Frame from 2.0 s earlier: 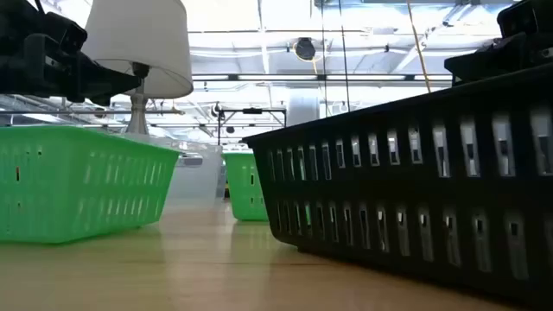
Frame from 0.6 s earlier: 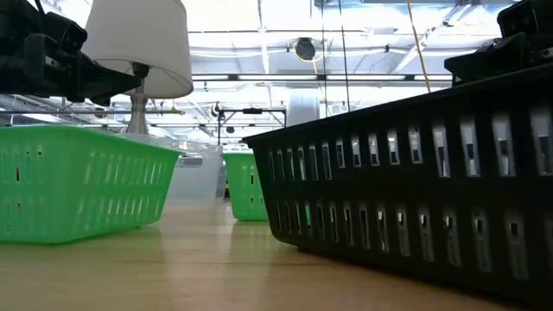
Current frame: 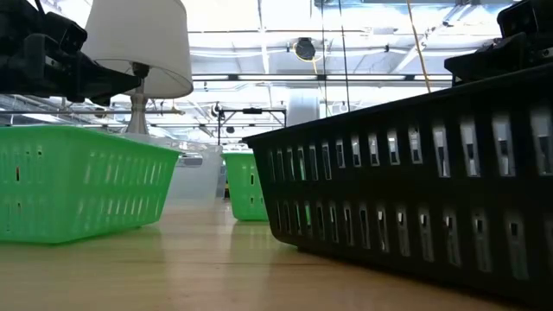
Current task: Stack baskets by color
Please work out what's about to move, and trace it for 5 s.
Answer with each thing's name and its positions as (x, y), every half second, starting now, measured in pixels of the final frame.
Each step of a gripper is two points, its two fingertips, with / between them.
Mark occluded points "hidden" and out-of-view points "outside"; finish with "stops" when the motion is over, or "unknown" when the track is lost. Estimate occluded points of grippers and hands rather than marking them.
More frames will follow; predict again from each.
robot's left gripper: (139, 83)/(138, 82) (139, 83)/(138, 82) (139, 83)/(138, 82) (139, 83)/(138, 82) (140, 75)/(138, 74) (128, 8)/(128, 8) outside outside outside outside outside
robot's right gripper: (451, 77)/(450, 77) (451, 77)/(450, 77) (451, 77)/(450, 77) (451, 77)/(450, 77) (451, 77)/(450, 77) (451, 77)/(450, 77) (451, 77)/(450, 77) (450, 73)/(450, 73) (450, 44)/(450, 44) outside outside

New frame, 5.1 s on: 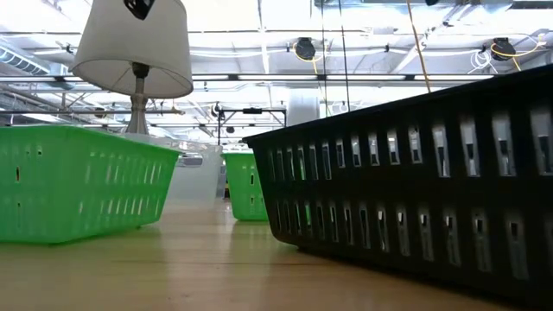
clear plastic bin: (159, 172) (159, 172) (159, 172) (158, 172) (156, 172) (154, 171) (160, 155) (174, 106) (196, 103) (200, 116) (193, 135)
robot's left gripper: outside (172, 8)/(171, 6) (173, 92)/(165, 82) (167, 135)/(168, 130) (167, 151)/(168, 150) (160, 157)/(160, 157) (143, 134)/(143, 134) (148, 78)/(147, 78) (182, 76)/(182, 76) (182, 114)/(182, 114) (183, 120)/(183, 120)
robot's right gripper: outside outside (379, 54)/(379, 54) (382, 63)/(382, 63) (391, 75)/(391, 76) (392, 77)/(392, 77) (392, 77)/(392, 77) (392, 77)/(392, 77) (382, 63)/(382, 63) (380, 61)/(380, 61) (375, 53)/(375, 53)

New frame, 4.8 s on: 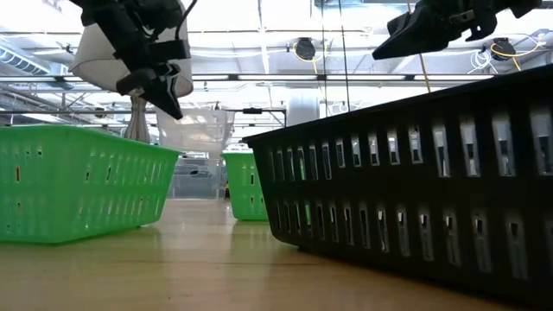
clear plastic bin: (195, 130) (191, 143) (186, 155) (184, 158) (183, 161) (182, 164) (180, 167) stops
black slotted basket: (419, 186) (419, 186) (419, 186) (419, 186) (419, 186) (419, 186) (419, 186) (419, 186) (419, 186) (419, 186) (415, 174)
robot's left gripper: (181, 118)/(181, 119) (183, 133)/(182, 133) (174, 145)/(174, 145) (169, 147)/(169, 147) (168, 147)/(167, 147) (169, 146)/(168, 147) (167, 142)/(163, 146) (175, 103)/(174, 101) (188, 64)/(178, 54) (185, 39)/(173, 24) (195, 39)/(185, 25)
robot's right gripper: (375, 52)/(375, 52) (375, 53)/(375, 53) (379, 59)/(379, 59) (379, 58)/(379, 59) (379, 58)/(379, 58) (379, 58)/(379, 58) (379, 58)/(379, 58) (382, 51)/(382, 51) (405, 20)/(405, 21) outside outside

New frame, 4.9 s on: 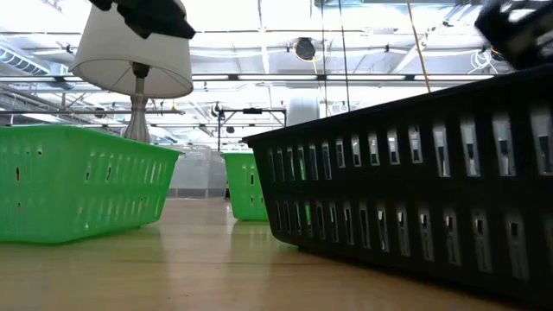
black slotted basket: (419, 186) (400, 128) (380, 70) (361, 12) (327, 33) (292, 53) (275, 85) (265, 131) (266, 152) hidden hidden
robot's left gripper: (195, 37)/(185, 22) (196, 38)/(187, 24) (196, 32)/(186, 16) (192, 29)/(181, 14) (201, 46)/(192, 40) (191, 75)/(183, 73) (203, 90)/(200, 89) stops
robot's right gripper: outside outside outside outside outside (293, 29)/(293, 29) (279, 58)/(279, 58) (268, 115)/(268, 115) (269, 136)/(269, 136) (274, 154)/(274, 153) (273, 151)/(275, 149)

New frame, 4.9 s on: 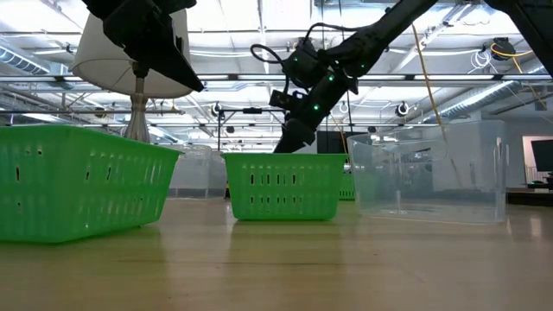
green slotted basket: (284, 186) (284, 186) (284, 186) (284, 186) (279, 182) (282, 166) (289, 147) (291, 141) (292, 143) (292, 143) (294, 130)
clear plastic bin: (429, 172) (429, 172) (429, 172) (429, 172) (443, 173) stops
robot's left gripper: (203, 90)/(200, 89) (204, 93)/(200, 92) (227, 144)/(208, 157) (246, 163)/(221, 176) (241, 175)/(237, 178) (242, 160)/(241, 161) (272, 136)/(271, 137) (271, 136)/(271, 137) (280, 128)/(280, 128) (282, 125)/(281, 127) (259, 75)/(261, 74)
robot's right gripper: (273, 155)/(274, 153) (292, 104)/(292, 106) (375, 70)/(369, 78) (395, 72)/(384, 79) (392, 64)/(381, 72) (341, 40)/(341, 47) (303, 96)/(306, 100) (304, 117)/(305, 118) (314, 131)/(314, 131) (313, 130)/(313, 130) (314, 120)/(314, 120)

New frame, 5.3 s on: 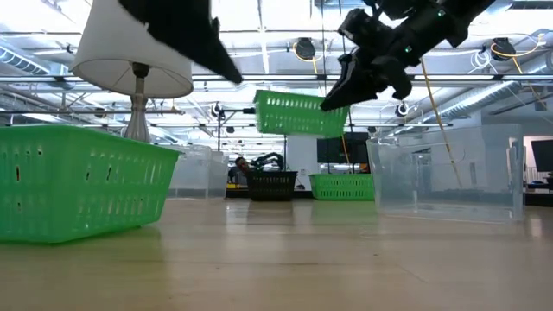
green slotted basket: (302, 114) (319, 92) (331, 96) (338, 120) (340, 143) (340, 155) (339, 162) (340, 169) (341, 176) (342, 183) (342, 183)
robot's left gripper: (242, 83)/(240, 82) (248, 101)/(249, 102) (263, 91)/(264, 89) (263, 91)/(265, 89) (263, 91)/(264, 89) (263, 92)/(264, 89) (263, 92)/(264, 89) (263, 92)/(264, 90) (263, 92)/(264, 90) (298, 31)/(299, 24) outside
robot's right gripper: (323, 104)/(323, 103) (339, 79)/(339, 79) (348, 89)/(347, 89) (353, 110)/(353, 110) (351, 134)/(350, 134) (353, 145)/(353, 145) (353, 152)/(353, 151) (354, 153)/(353, 152) (351, 131)/(351, 130) (375, 72)/(372, 77) (430, 50)/(422, 61)

